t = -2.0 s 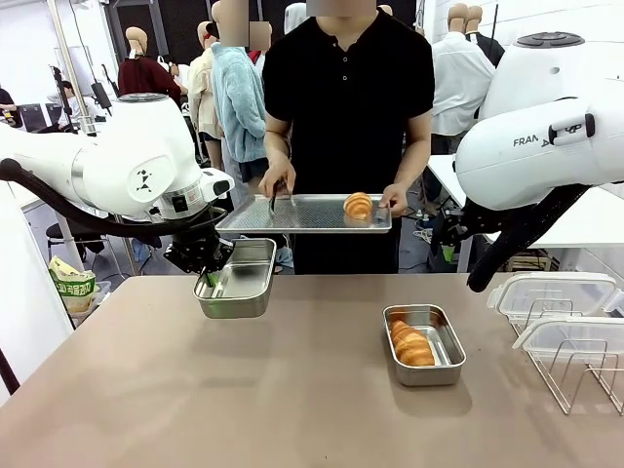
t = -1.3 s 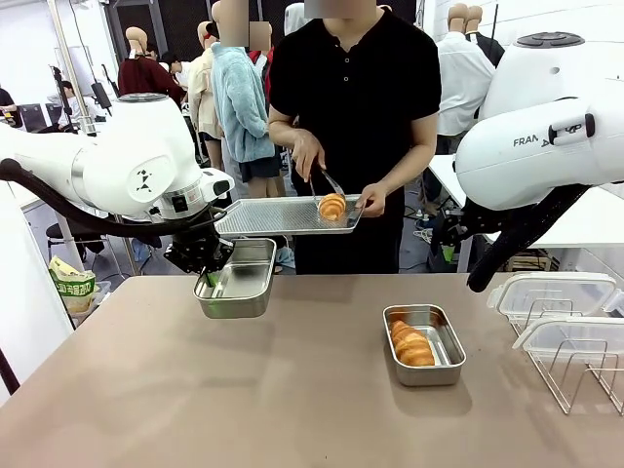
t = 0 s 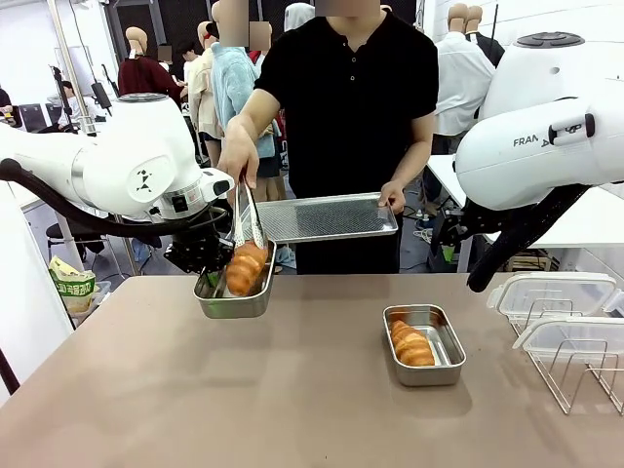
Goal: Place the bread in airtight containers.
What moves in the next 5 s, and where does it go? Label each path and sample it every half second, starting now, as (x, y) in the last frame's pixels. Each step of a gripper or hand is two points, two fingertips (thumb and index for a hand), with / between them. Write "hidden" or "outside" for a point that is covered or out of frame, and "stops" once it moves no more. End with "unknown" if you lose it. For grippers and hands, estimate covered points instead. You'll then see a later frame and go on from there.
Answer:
steel food container: (237, 277) (237, 277) (237, 277) (237, 277) (237, 277) (237, 277) (237, 285) (238, 317) (241, 327) (245, 337) (248, 345)
golden croissant: (246, 267) (243, 280) (242, 280) (242, 280) (242, 280) (242, 280) (242, 288) (243, 319) (246, 329) (250, 339) (253, 347)
flat metal tray: (314, 217) (315, 215) (321, 207) (324, 205) (318, 202) (320, 200) (329, 200) (334, 200) stops
metal tongs: (246, 209) (263, 203) (321, 185) (326, 196) (320, 194) (322, 194) (332, 192) (337, 192) stops
hand on the left: (253, 186)/(232, 193) (270, 183)/(247, 197) (304, 176)/(293, 187) (276, 184)/(258, 188) (252, 195)/(240, 200) (253, 197)/(241, 201) (262, 196)/(252, 199) (267, 194)/(257, 198) stops
hand on the right: (381, 204)/(392, 212) (381, 203)/(393, 210) (389, 197)/(400, 204) (388, 195)/(400, 201) (383, 193)/(394, 199) (384, 191)/(395, 198) (395, 192)/(407, 198) (400, 193)/(412, 199) stops
robot's left gripper: (213, 284)/(212, 284) (213, 284)/(212, 284) (213, 284)/(212, 284) (213, 284)/(212, 284) (213, 284)/(212, 284) (213, 284)/(212, 284) (213, 289)/(211, 289) (215, 330)/(213, 330) (222, 342)/(220, 342) (224, 350)/(223, 350) (230, 347)/(218, 347)

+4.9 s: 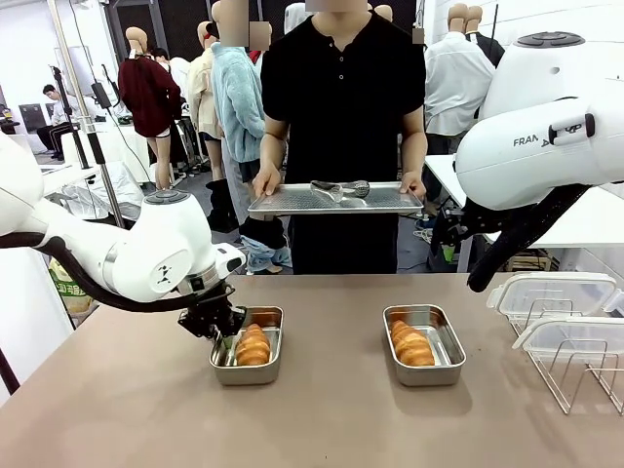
flat metal tray: (335, 197) (332, 198) (333, 198) (338, 199) (353, 197) (369, 195) (408, 187) (468, 174) hidden hidden hidden
metal tongs: (339, 190) (338, 190) (338, 191) (342, 191) (356, 188) (370, 186) (404, 178) (456, 165) hidden hidden hidden
hand on the left: (269, 193)/(258, 197) (267, 192)/(256, 196) (267, 193)/(256, 196) (271, 193)/(261, 197) (284, 192)/(277, 199) (297, 191)/(293, 201) (346, 186)/(349, 198) (429, 177)/(441, 191) outside outside outside
hand on the right: (403, 191)/(414, 197) (402, 192)/(414, 198) (403, 192)/(414, 198) (406, 192)/(417, 197) (415, 189)/(427, 194) (425, 187)/(436, 190) (437, 176)/(446, 180) (449, 159)/(455, 165) outside outside outside
robot's left gripper: (228, 347)/(220, 348) (237, 343)/(210, 344) (239, 338)/(196, 341) (237, 339)/(195, 341) (237, 339)/(195, 341) (235, 327)/(192, 328) (242, 298)/(197, 298) (243, 293)/(197, 293) stops

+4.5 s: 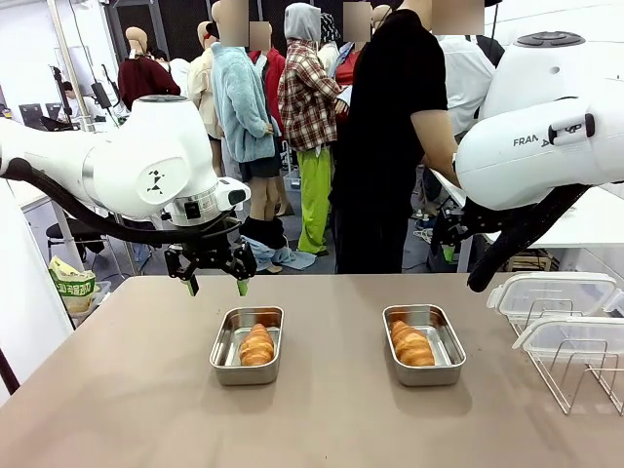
hand on the left: outside outside outside (288, 267)/(282, 274) (275, 267)/(268, 275) (277, 267)/(271, 276) (282, 268)/(276, 277) stops
hand on the right: outside outside outside (418, 255)/(424, 262) (406, 256)/(411, 264) (411, 263)/(416, 270) (415, 266)/(421, 273) stops
robot's right gripper: (501, 255)/(449, 257) (501, 255)/(449, 257) (534, 231)/(497, 251) (567, 243)/(574, 277) (556, 237)/(578, 276) (553, 240)/(574, 279) (554, 240)/(575, 279) (562, 263)/(591, 303) (564, 279)/(597, 319) (566, 294)/(600, 333) (563, 258)/(594, 298)

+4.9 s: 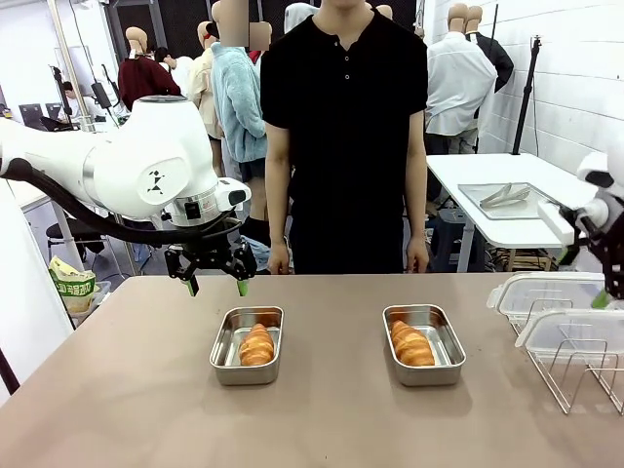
clear plastic lid: (586, 334) (586, 336) (587, 338) (587, 339) (588, 340) (590, 339) (592, 331) (594, 316) (602, 294) (567, 256) (504, 208)
robot's right gripper: (563, 270)/(595, 309) (566, 267)/(595, 307) (579, 298)/(610, 337) (574, 319)/(608, 356) (574, 331)/(597, 358) (579, 334)/(586, 342) (580, 331)/(583, 334) (586, 308)/(589, 311) (598, 288)/(601, 291) (596, 249)/(598, 251) (528, 186)/(531, 189)

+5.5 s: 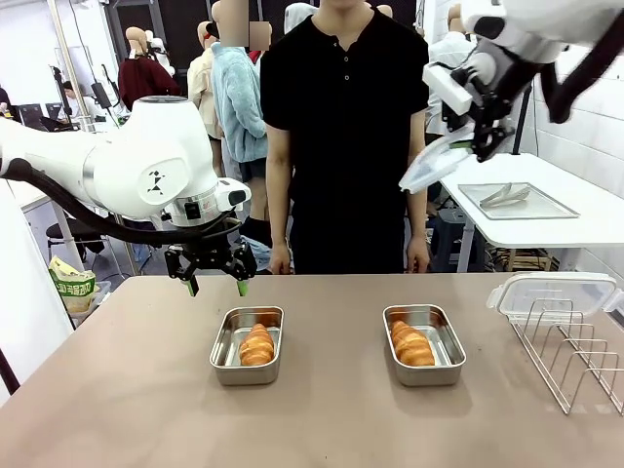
clear plastic lid: (441, 159) (401, 158) (395, 158) stops
hand on the left: (287, 270)/(280, 278) (287, 270)/(280, 278) (287, 270)/(281, 278) (296, 269)/(288, 276) (330, 192)/(333, 217) (356, 175)/(369, 189) (361, 175)/(376, 185) (360, 176)/(375, 185) stops
hand on the right: (410, 268)/(417, 275) (410, 268)/(417, 275) (410, 268)/(417, 275) (417, 263)/(420, 273) (429, 178)/(427, 199) (424, 154)/(413, 169) (422, 153)/(409, 166) (423, 153)/(408, 166) (423, 152)/(407, 167) stops
robot's right gripper: (443, 151)/(445, 154) (399, 151)/(401, 154) (398, 153)/(400, 155) (398, 153)/(400, 155) (398, 153)/(400, 155) (398, 153)/(400, 155) (397, 153)/(400, 155) (397, 152)/(400, 155) (397, 152)/(400, 155) (394, 148)/(406, 161) (393, 140)/(421, 169)

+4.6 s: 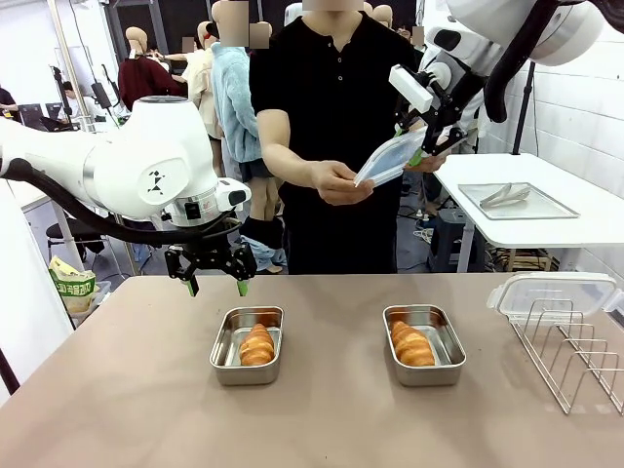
clear plastic lid: (392, 158) (393, 160) (391, 161) (391, 161) (371, 203) (408, 280) (423, 326) (425, 336) stops
hand on the left: (358, 176)/(372, 185) (356, 178)/(371, 187) (354, 180)/(369, 188) (353, 180)/(368, 188) (338, 207)/(339, 216) (378, 278)/(366, 295) (395, 322)/(377, 342) (395, 334)/(383, 353) (418, 350)/(411, 370) (442, 371)/(435, 389) (444, 380)/(435, 393)
hand on the right: (424, 152)/(406, 168) (427, 150)/(403, 169) (427, 150)/(401, 170) (427, 150)/(400, 170) (415, 191)/(392, 207) (436, 274)/(448, 287) (447, 319)/(470, 333) (449, 329)/(465, 340) (431, 313)/(444, 326) (411, 296)/(425, 312) (409, 294)/(422, 311)
robot's right gripper: (394, 146)/(409, 163) (393, 138)/(423, 169) (392, 139)/(423, 171) (392, 138)/(424, 170) (392, 138)/(424, 170) (392, 138)/(424, 170) (392, 138)/(424, 170) (394, 137)/(426, 169) (478, 172)/(517, 203) (541, 215)/(582, 243) (543, 216)/(583, 243)

